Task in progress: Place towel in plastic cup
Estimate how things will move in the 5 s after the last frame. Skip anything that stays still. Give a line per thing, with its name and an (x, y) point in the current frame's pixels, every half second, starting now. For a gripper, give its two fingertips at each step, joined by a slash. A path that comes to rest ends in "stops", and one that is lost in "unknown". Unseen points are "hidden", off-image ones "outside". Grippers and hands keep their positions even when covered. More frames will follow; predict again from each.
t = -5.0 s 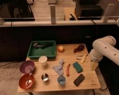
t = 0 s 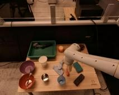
robot's right gripper: (68, 70)/(61, 60) (67, 70)/(60, 60) (66, 70)/(59, 60) (65, 70)/(57, 61) (64, 70)/(56, 62) (63, 71)/(55, 62) (63, 72)/(54, 63) (62, 72)/(54, 64) (62, 73)/(55, 64) stops

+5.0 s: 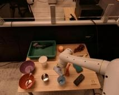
light blue towel: (59, 69) (59, 70) (59, 70) (59, 71) (59, 72) (59, 73) (59, 74) (59, 74) (59, 75) (59, 76) (59, 77)
robot's right gripper: (62, 72)/(55, 65) (60, 70)/(57, 66) (59, 68)/(58, 67) (59, 67)/(58, 66) (58, 67)/(57, 66) (59, 68)/(58, 67) (60, 71)/(59, 70) (60, 73)/(59, 72) (60, 75)/(59, 74) stops

